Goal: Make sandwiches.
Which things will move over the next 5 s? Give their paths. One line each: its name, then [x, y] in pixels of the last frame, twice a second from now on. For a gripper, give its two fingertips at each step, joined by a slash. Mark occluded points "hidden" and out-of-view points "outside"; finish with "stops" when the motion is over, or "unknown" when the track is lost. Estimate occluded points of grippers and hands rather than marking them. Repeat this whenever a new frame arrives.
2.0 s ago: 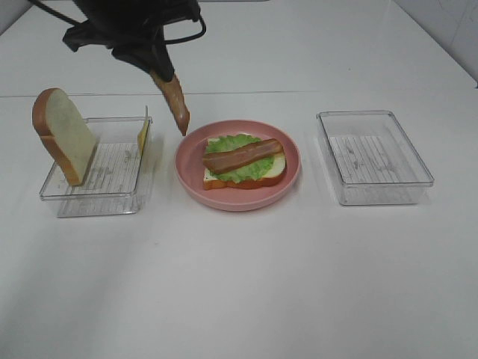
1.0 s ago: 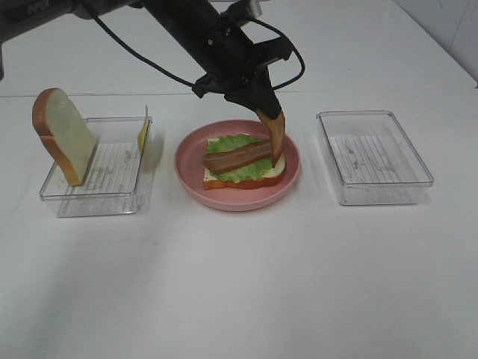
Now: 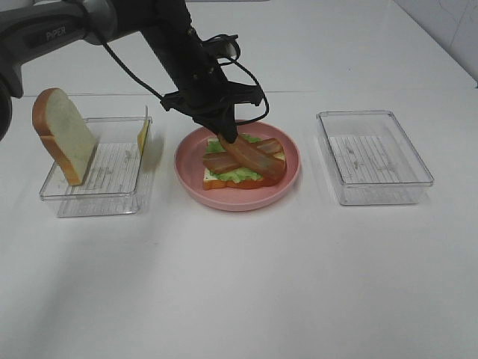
yellow cheese slice: [143, 133] [143, 133] [143, 133] [143, 133] [143, 133] [143, 133] [143, 133] [143, 133] [139, 136] [136, 117] [205, 89]
black robot gripper: [227, 141]/[232, 142] [225, 138]/[231, 140] [185, 114]/[234, 118] [138, 68]/[205, 68] [111, 95]/[176, 95] [110, 126]/[173, 127] [110, 138]/[166, 140] [121, 139]/[155, 140] [137, 136]/[147, 137] [138, 108]/[143, 110] [204, 82]/[208, 84]

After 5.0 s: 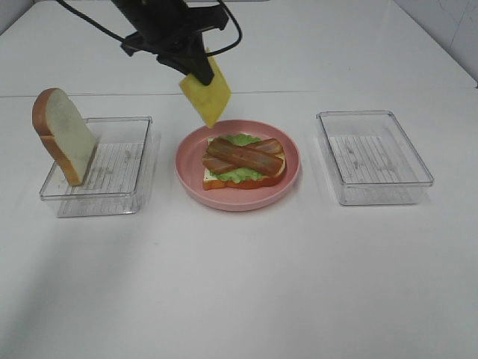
yellow cheese slice: [205, 89] [247, 125] [251, 138] [246, 139] [241, 140] [238, 149] stops
white bread slice: [64, 136] [64, 136] [64, 136] [64, 136] [64, 136] [64, 136] [64, 136] [64, 136] [64, 136] [64, 136] [61, 104]
black robot gripper: [204, 82]/[208, 84] [245, 117]/[250, 117] [250, 132]/[255, 132] [242, 135]/[247, 136] [226, 132]/[239, 132] [183, 101]/[230, 100] [107, 36]/[172, 38] [31, 65]/[94, 59] [13, 99]/[72, 90] [33, 121]/[69, 118] [36, 99]/[61, 98]

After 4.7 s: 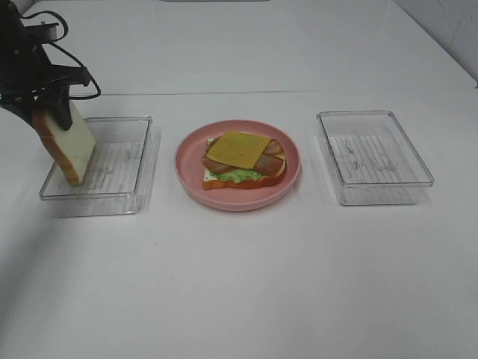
white bread slice: [64, 136] [59, 83] [81, 61] [145, 87] [209, 113] [247, 131] [243, 138] [240, 145] [238, 149] stops
black robot gripper: [40, 130]/[67, 129] [33, 78]/[57, 77] [55, 58]/[76, 56] [120, 84]/[139, 81] [184, 111]/[201, 107] [219, 128]/[238, 121] [207, 129]/[235, 118] [196, 130]/[231, 115] [140, 74]/[191, 68] [91, 23]/[155, 25] outside

